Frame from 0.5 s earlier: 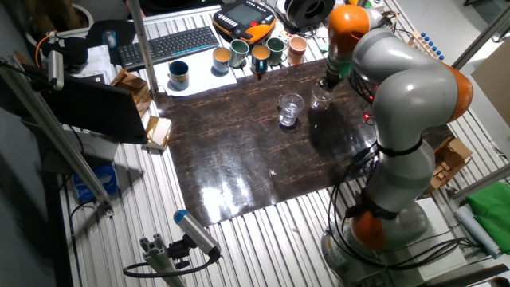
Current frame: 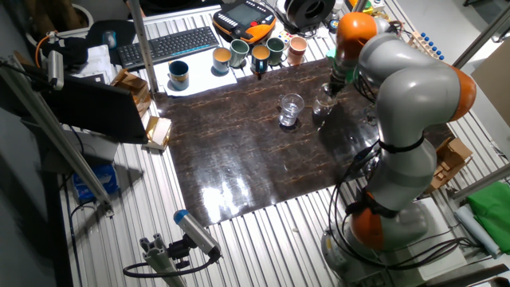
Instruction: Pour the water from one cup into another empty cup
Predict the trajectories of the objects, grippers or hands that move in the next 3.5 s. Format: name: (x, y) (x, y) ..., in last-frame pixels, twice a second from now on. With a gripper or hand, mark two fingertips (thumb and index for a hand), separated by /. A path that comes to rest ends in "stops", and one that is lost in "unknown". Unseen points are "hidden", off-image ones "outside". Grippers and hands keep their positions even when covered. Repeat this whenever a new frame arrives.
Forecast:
human hand: outside outside outside outside outside outside (166, 13)/(169, 18) (190, 15)/(186, 28)
gripper: (329, 95)/(330, 95) (329, 98)/(330, 98) (329, 101)/(329, 101) (329, 101)/(330, 100) (329, 99)/(333, 97) (327, 91)/(332, 89) (323, 86)/(323, 86) (316, 84)/(316, 84)

